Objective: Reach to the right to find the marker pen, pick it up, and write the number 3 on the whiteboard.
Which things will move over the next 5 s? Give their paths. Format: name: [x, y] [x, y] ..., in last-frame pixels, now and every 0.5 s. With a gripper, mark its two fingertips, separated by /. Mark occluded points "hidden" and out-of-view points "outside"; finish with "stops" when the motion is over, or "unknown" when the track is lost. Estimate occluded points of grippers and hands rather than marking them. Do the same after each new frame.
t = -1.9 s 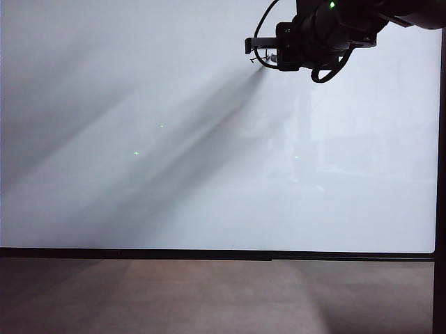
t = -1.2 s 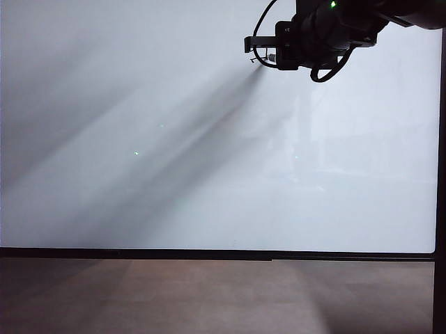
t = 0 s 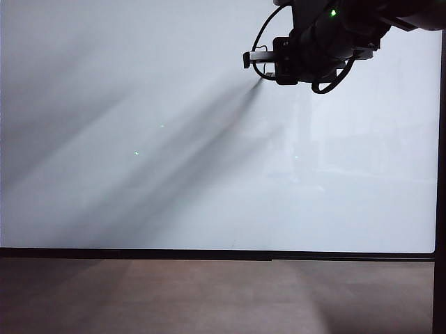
marker pen: [281, 75] [273, 74] [269, 74] [270, 76] [269, 78] [274, 77] [278, 76] [279, 76] [282, 70] [287, 51] hidden
right gripper: [276, 78]/[276, 72] [270, 76]/[270, 70] [268, 76]/[268, 70] [269, 79]/[269, 73] [269, 81]/[269, 74] [272, 80]/[272, 73] [273, 79]/[273, 72] [273, 78]/[273, 72] [276, 73]/[276, 66] [281, 54]/[281, 47] outside

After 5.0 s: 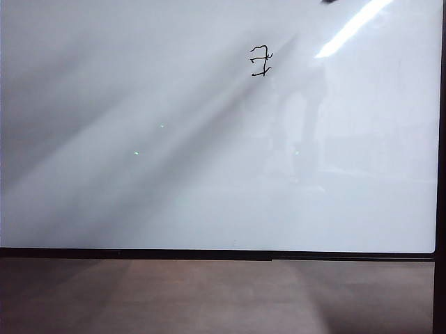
left gripper: outside outside outside outside [38, 56]/[37, 63] [16, 43]/[15, 51] outside outside outside outside outside

